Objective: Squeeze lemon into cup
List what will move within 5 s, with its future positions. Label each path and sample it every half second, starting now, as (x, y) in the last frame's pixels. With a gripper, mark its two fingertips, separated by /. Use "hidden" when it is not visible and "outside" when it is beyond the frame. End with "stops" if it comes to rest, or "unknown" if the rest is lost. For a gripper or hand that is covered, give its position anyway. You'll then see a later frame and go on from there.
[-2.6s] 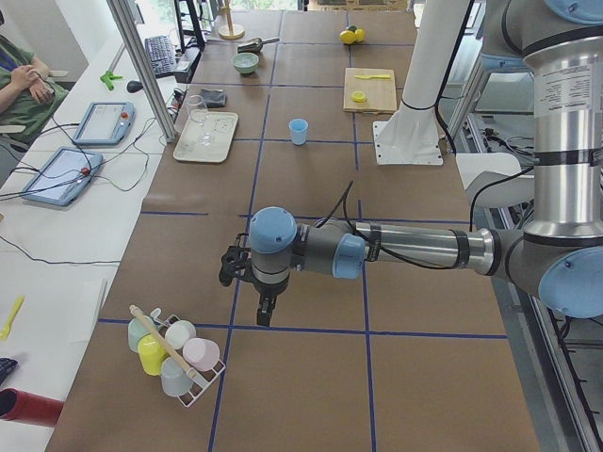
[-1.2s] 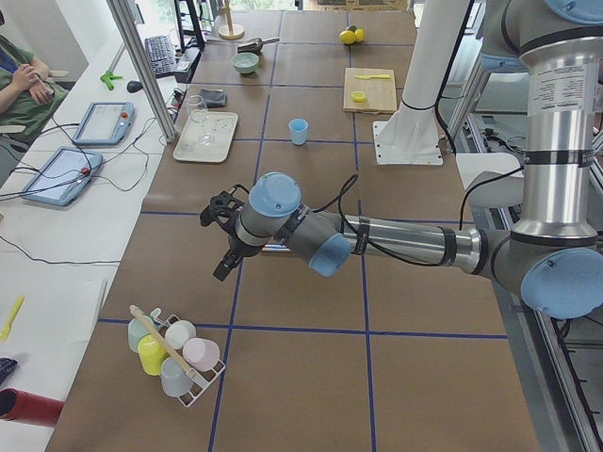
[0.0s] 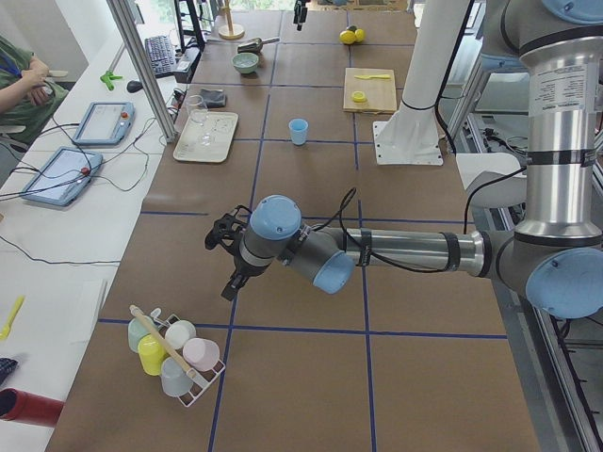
robot's right gripper: (300, 34)/(297, 27) (319, 63)/(317, 55) (338, 83)/(336, 74) (350, 93)/(348, 84) (354, 101)/(353, 92) (355, 103)/(354, 93) stops

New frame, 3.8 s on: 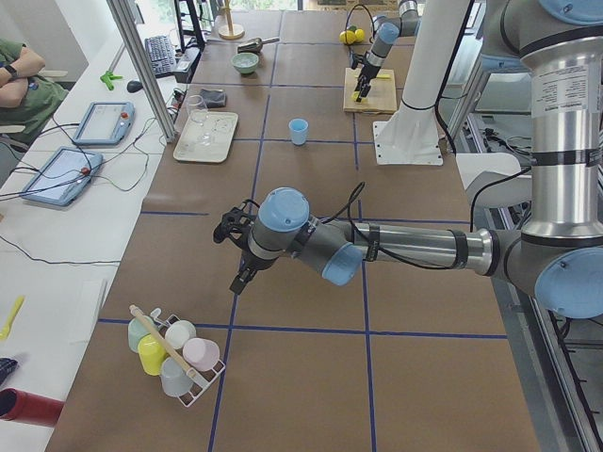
yellow lemon slice: (357, 96) (357, 96) (356, 95) (354, 93) (349, 90) (345, 86) (331, 88) (317, 96) (304, 107) (295, 116) (297, 121)
robot's right gripper: (358, 103)/(357, 94) (358, 103)/(357, 95) (358, 103)/(357, 95) (358, 101)/(357, 94) (356, 95)/(355, 88) (349, 92)/(349, 85) (332, 95)/(333, 88) (313, 102)/(314, 96) (297, 116)/(299, 110) (295, 121)/(297, 115) (296, 123)/(299, 113)

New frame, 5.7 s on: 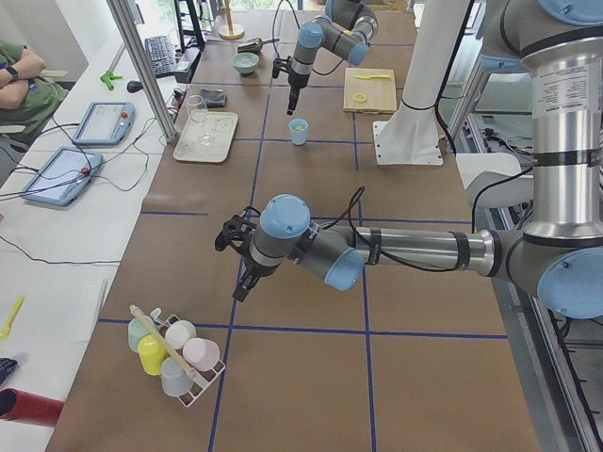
robot's left gripper: (240, 294)/(259, 266) (232, 279)/(254, 254) (221, 255)/(242, 231) (238, 240)/(259, 216) (249, 245)/(260, 222) (257, 252)/(261, 237) (258, 256)/(262, 242) (265, 254)/(269, 240) (269, 254)/(272, 241) stops
robot's right gripper: (290, 116)/(292, 102) (269, 83)/(267, 71) (263, 46)/(257, 36) (280, 19)/(274, 10) (291, 14)/(288, 6) stops

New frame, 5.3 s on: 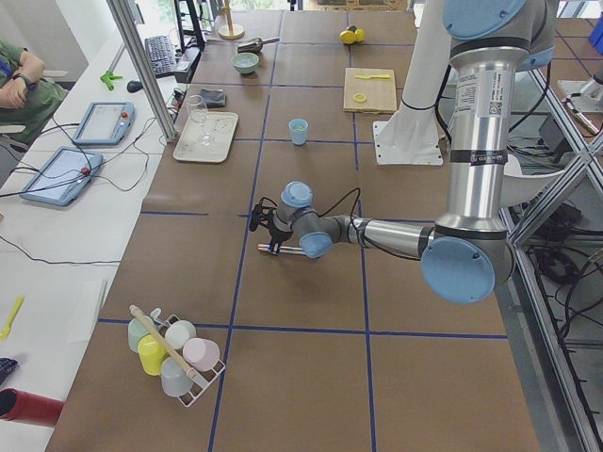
metal muddler with black tip: (288, 250) (278, 231) (278, 185) (278, 136) (280, 94) (289, 91) (290, 96) (290, 104) (288, 105) (282, 93) (273, 108)
robot's left gripper: (271, 253)/(272, 247) (262, 234)/(265, 228) (243, 175)/(249, 171) (250, 110)/(257, 107) (271, 79)/(277, 76) (280, 79)/(286, 76) (281, 84)/(287, 82) (280, 96)/(286, 93) (283, 93)/(288, 90) (278, 75)/(284, 72) (257, 87)/(262, 84)

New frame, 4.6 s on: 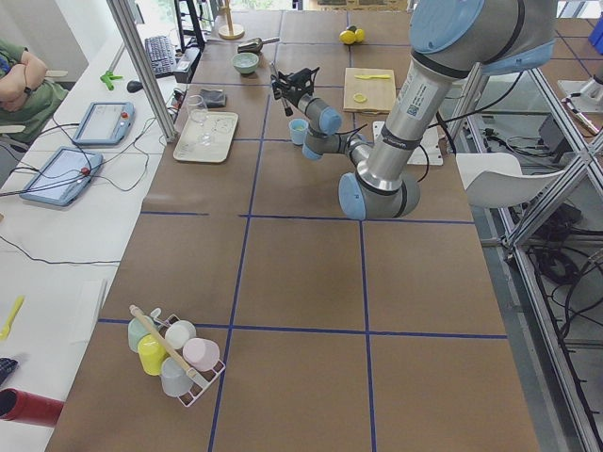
metal muddler with black tip: (281, 89) (270, 117) (259, 144) (261, 170) (266, 195) (271, 221) (275, 228) (279, 229) stops
robot's left gripper: (272, 77)/(278, 74) (253, 94)/(258, 91) (244, 135)/(250, 133) (239, 165)/(243, 162) (247, 200)/(249, 196) (253, 227)/(255, 222) (256, 234)/(257, 229) (262, 234)/(263, 228) (265, 234)/(266, 228) (265, 237)/(268, 224) (265, 225)/(270, 207)

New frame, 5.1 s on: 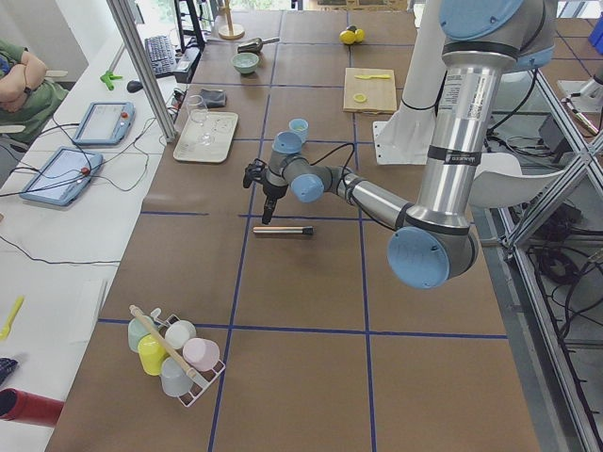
robot's left gripper: (264, 224)/(270, 205) (235, 239)/(247, 220) (222, 291)/(240, 267) (256, 328)/(267, 296) (256, 329)/(266, 296) (253, 331)/(264, 297) (254, 330)/(265, 297) (251, 324)/(263, 291) stops
robot's right gripper: (295, 11)/(293, 3) (295, 12)/(293, 4) (295, 12)/(293, 4) (295, 12)/(293, 4) (293, 9)/(292, 1) (298, 11)/(294, 3) (299, 10)/(296, 1) (306, 7)/outside stops

